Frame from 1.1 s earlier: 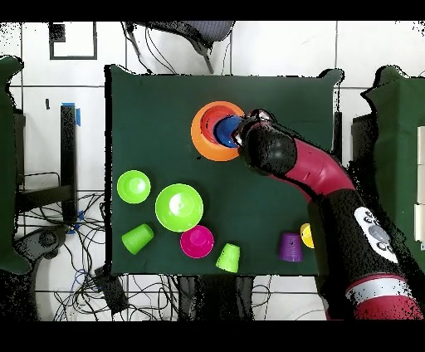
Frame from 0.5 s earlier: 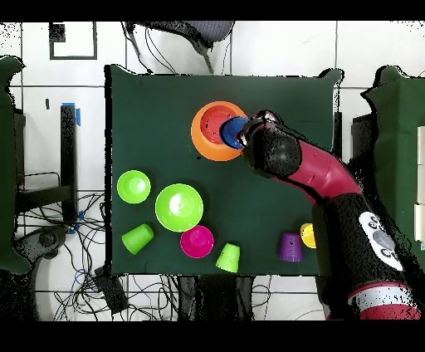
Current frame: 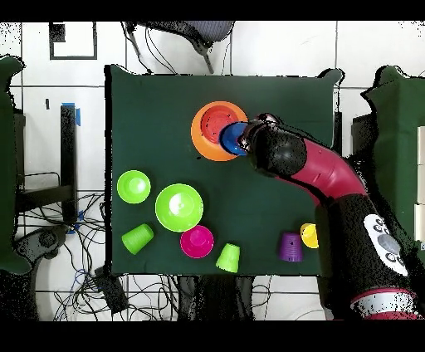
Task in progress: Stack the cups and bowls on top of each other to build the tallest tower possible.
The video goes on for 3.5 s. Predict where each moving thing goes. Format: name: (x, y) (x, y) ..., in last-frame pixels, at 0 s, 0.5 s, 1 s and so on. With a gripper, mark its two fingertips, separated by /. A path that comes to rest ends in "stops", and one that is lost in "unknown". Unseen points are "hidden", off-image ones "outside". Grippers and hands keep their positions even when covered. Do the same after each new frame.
blue bowl: (236, 138) (235, 151) (233, 164) (231, 189) (236, 219) (240, 226) (241, 226) (244, 226)
gripper: (250, 128)/(250, 128) (248, 141)/(248, 141) (245, 154)/(245, 154) (239, 181)/(239, 181) (243, 211)/(243, 211) (246, 217)/(246, 217) (248, 215)/(248, 215) (253, 214)/(253, 214)

